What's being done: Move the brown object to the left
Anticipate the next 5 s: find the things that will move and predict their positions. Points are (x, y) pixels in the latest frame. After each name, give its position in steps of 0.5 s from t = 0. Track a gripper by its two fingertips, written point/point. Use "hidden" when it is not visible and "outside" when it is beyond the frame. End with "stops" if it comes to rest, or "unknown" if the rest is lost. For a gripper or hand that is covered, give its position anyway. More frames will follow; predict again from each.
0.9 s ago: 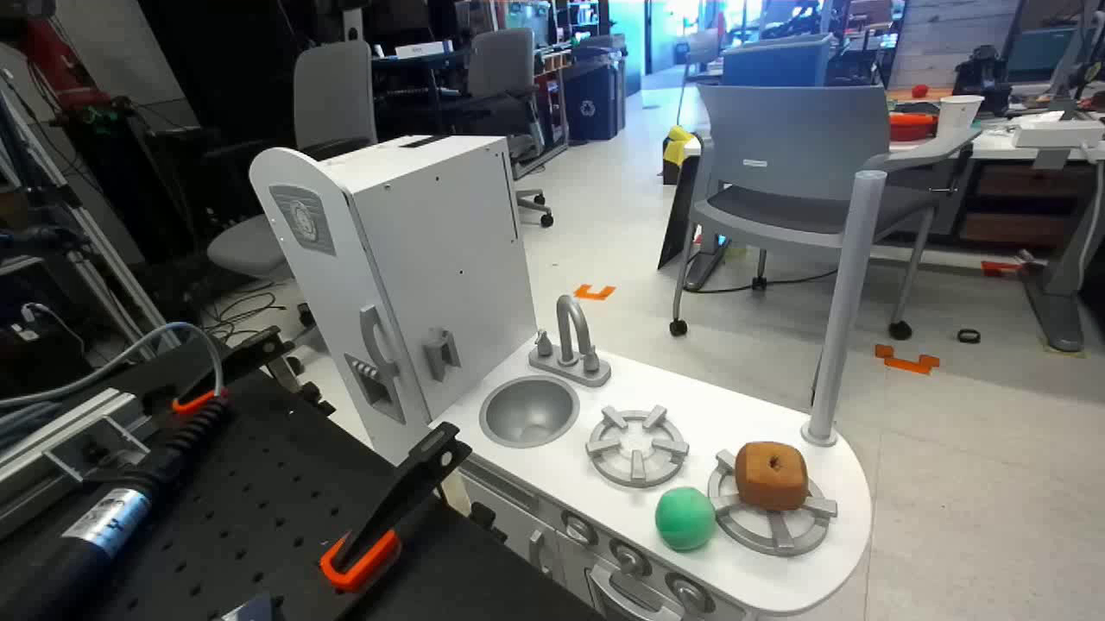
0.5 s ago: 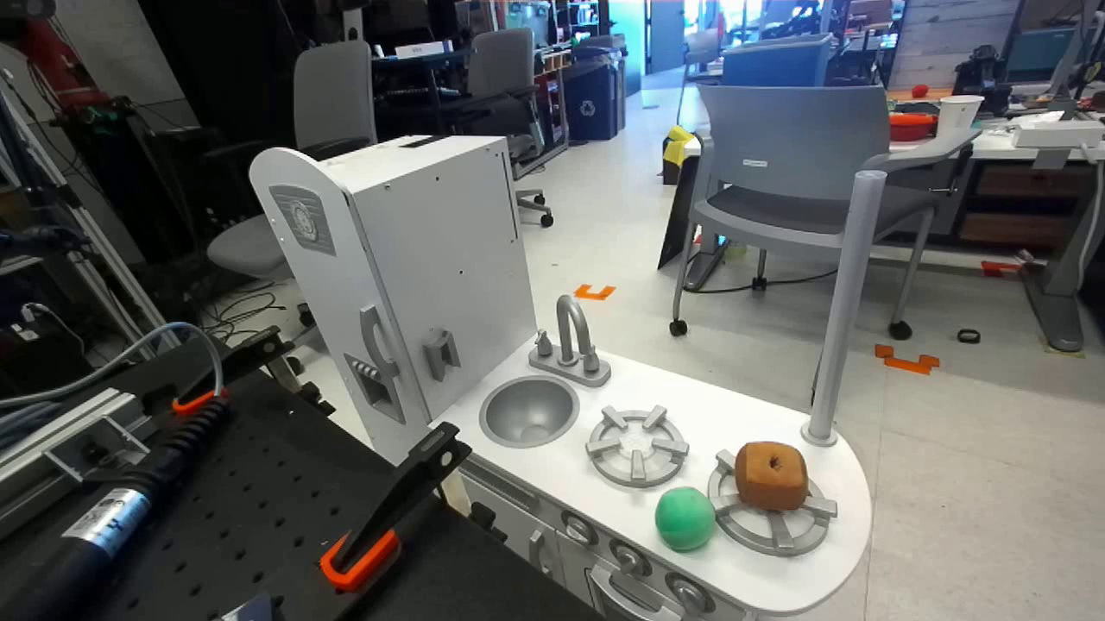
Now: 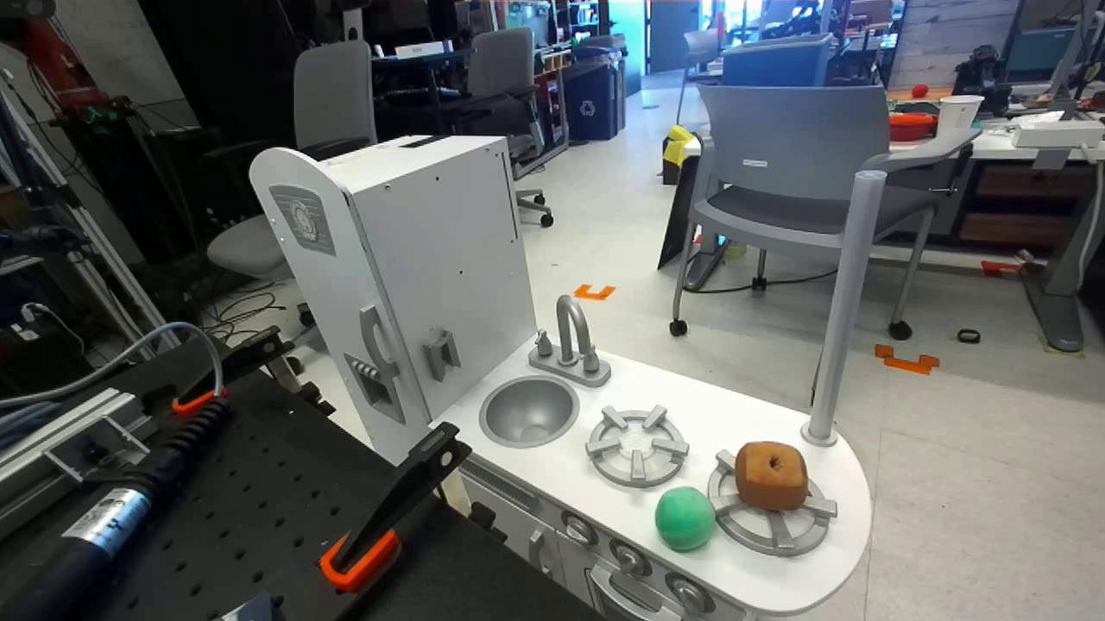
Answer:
gripper: (354, 4)/outside (400, 10)/outside (580, 108)/(488, 98) (703, 260)/(615, 237) (778, 364)/(695, 335) (812, 454)/(738, 415) (796, 471)/(731, 432) (810, 480)/(744, 445) (784, 472)/(723, 440) (733, 435)/(689, 398) (764, 456)/(719, 413)

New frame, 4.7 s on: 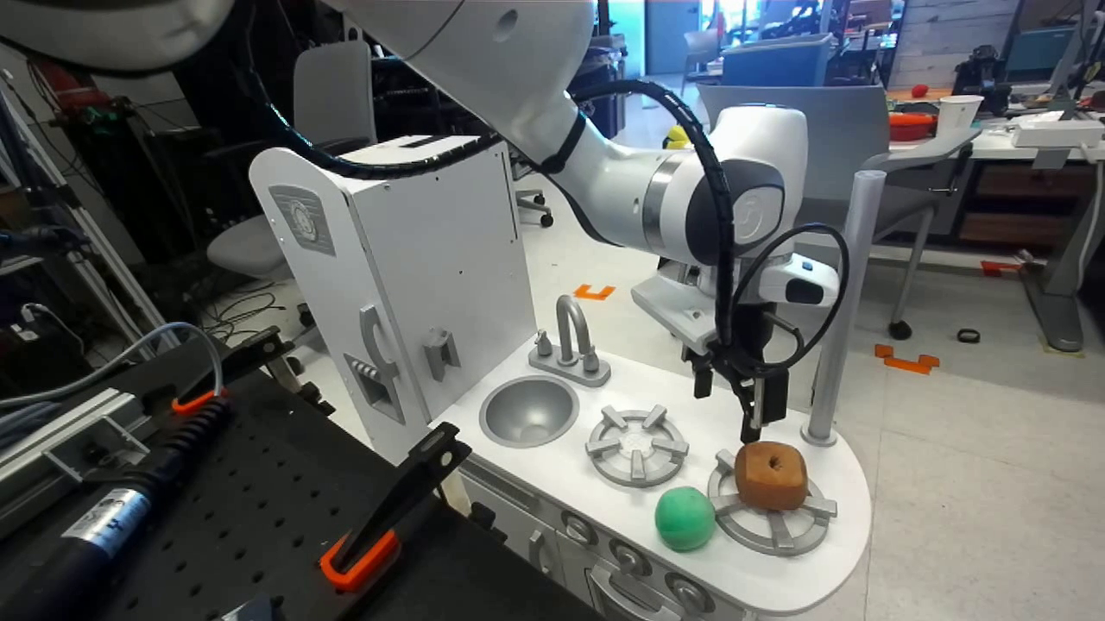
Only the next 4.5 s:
brown block with a hole: (772, 474) (772, 474) (762, 463) (737, 433) (711, 404) (684, 406) (657, 408) (637, 413) (634, 424) (637, 423)
gripper: (746, 441)/(702, 401) (779, 474)/(734, 429) (777, 487)/(744, 449) (760, 467)/(751, 456) (705, 395)/(702, 392) (635, 389)/(633, 387) (625, 404)/(623, 401) (624, 406)/(622, 404) (623, 429)/(611, 415) (627, 421)/(597, 390)

